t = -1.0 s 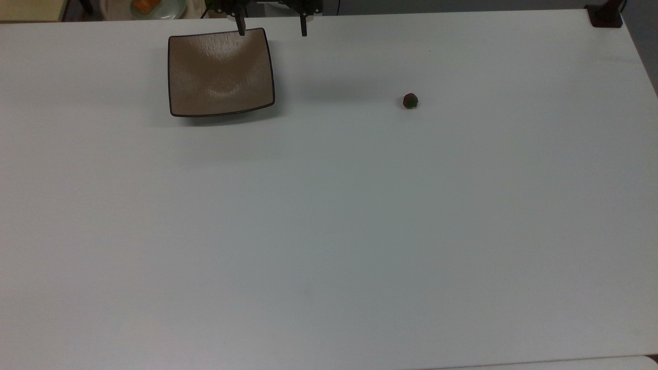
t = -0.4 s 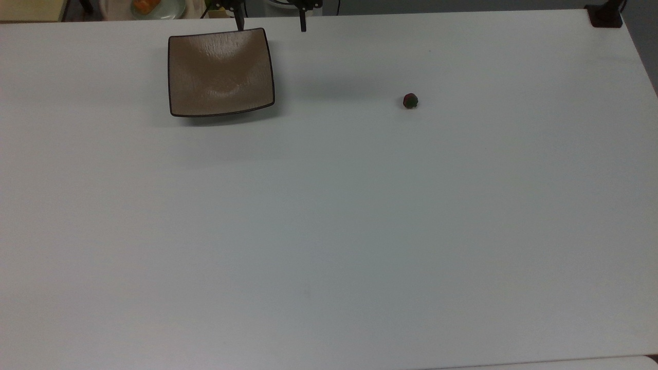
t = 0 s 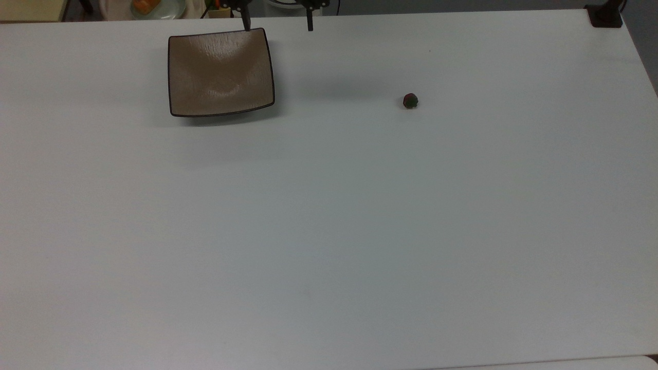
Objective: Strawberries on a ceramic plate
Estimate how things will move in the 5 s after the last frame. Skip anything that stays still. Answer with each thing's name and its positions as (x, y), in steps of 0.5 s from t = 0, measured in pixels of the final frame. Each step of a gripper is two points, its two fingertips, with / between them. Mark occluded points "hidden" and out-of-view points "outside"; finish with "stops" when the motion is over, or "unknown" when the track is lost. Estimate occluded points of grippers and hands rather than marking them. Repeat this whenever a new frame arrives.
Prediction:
small red strawberry: (410, 101) (410, 101) (410, 101) (410, 101) (410, 101) (410, 101) (410, 101) (410, 101) (411, 101) (412, 98) (382, 77)
gripper: (251, 26)/(308, 25) (296, 24)/(352, 19) (360, 28)/(412, 17) (395, 47)/(441, 32) (381, 60)/(423, 47) (390, 82)/(428, 68) (395, 101)/(430, 86) (399, 107)/(423, 97) (405, 105)/(416, 101) (406, 103)/(418, 99) (376, 79)/(392, 77)

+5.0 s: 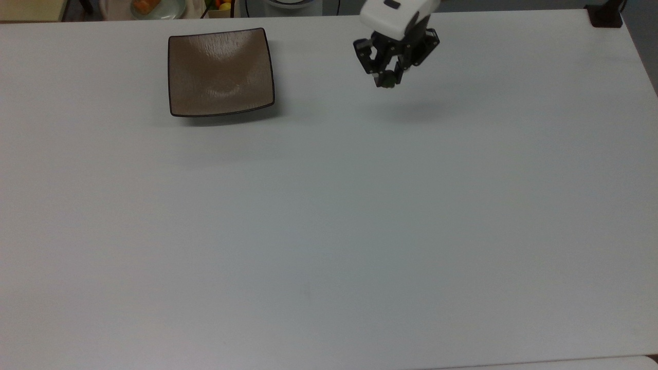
small red strawberry: (387, 79) (327, 44) (273, 27) (246, 33) (237, 55) (237, 76) (234, 82) (225, 77) (222, 73) stops
gripper: (379, 82)/(395, 79) (320, 49)/(337, 45) (259, 29)/(276, 24) (227, 36)/(242, 30) (232, 57)/(246, 51) (231, 85)/(244, 80) (220, 88)/(243, 79) (207, 89)/(248, 76) (202, 69)/(253, 67) (223, 27)/(279, 33) (254, 18)/(311, 19)

